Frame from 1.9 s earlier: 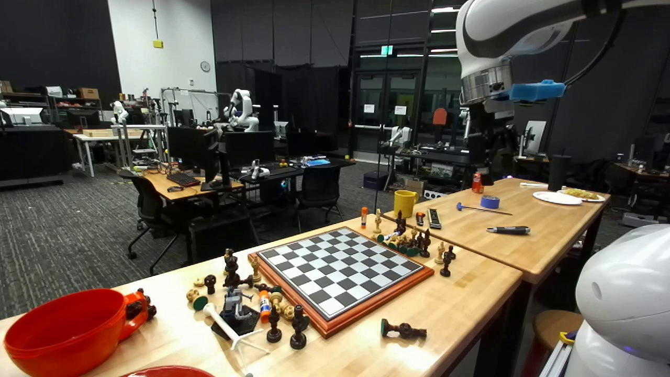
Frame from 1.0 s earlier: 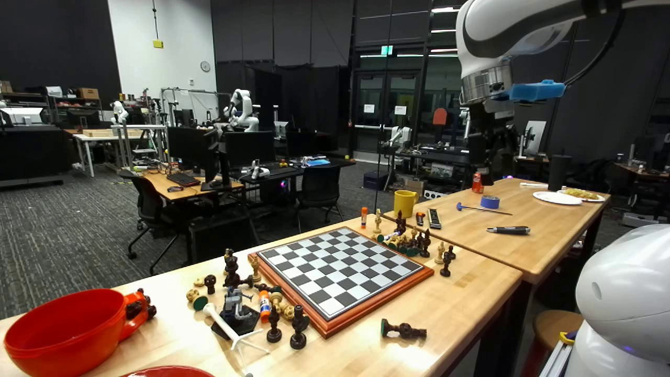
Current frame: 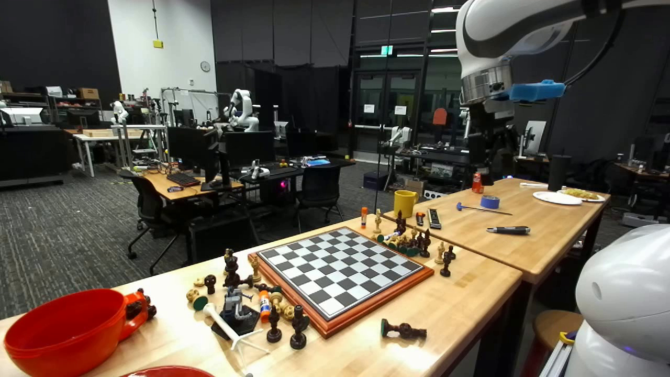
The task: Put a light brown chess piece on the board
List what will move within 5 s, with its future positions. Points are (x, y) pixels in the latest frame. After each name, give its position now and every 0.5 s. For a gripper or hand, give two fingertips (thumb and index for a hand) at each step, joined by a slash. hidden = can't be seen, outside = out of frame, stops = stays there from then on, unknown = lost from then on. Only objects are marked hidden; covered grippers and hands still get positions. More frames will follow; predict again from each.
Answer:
human hand: outside outside outside (660, 202)/(655, 208) (654, 181)/(649, 185) (646, 178)/(643, 183) (657, 180)/(652, 184) (662, 183)/(657, 186) (648, 174)/(643, 177) (642, 173)/(638, 176) (653, 188)/(649, 192)

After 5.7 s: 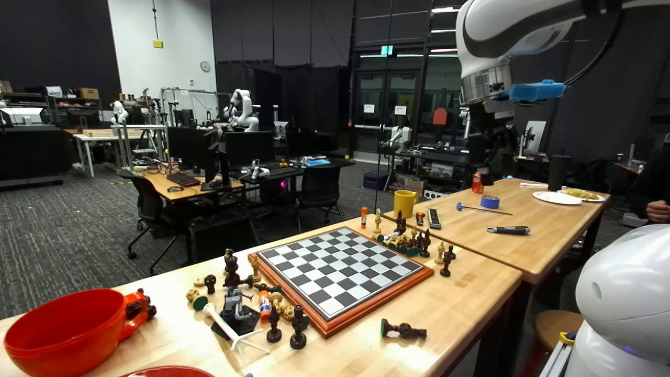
human hand: (667, 208)/(664, 213) (651, 188)/(646, 192) (636, 168)/(631, 173) (619, 164)/(614, 170) (600, 170)/(595, 175) (582, 175)/(576, 180) (578, 176)/(573, 181) (579, 175)/(573, 180) (580, 171)/(575, 176) (582, 167)/(577, 171) outside
gripper: (507, 177)/(488, 187) (498, 184)/(477, 191) (464, 181)/(440, 184) (454, 177)/(430, 180) (454, 177)/(430, 179) (438, 172)/(413, 174) (419, 160)/(396, 161) (416, 159)/(394, 161) (405, 158)/(383, 160) (399, 164)/(377, 166) (399, 166)/(377, 168)

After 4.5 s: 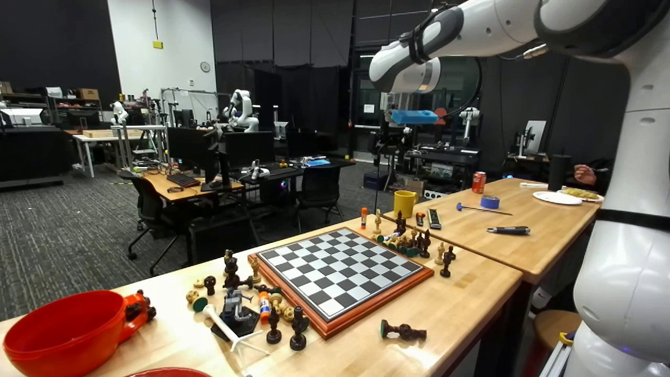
gripper: (399, 164)/(378, 167) (399, 166)/(377, 168) (393, 180)/(372, 184) (391, 188)/(370, 192) (392, 191)/(372, 195) (395, 195)/(375, 198) (395, 200)/(375, 202) (392, 205)/(372, 207) (387, 211)/(376, 212) (382, 214)/(379, 215) (385, 207)/(382, 207)

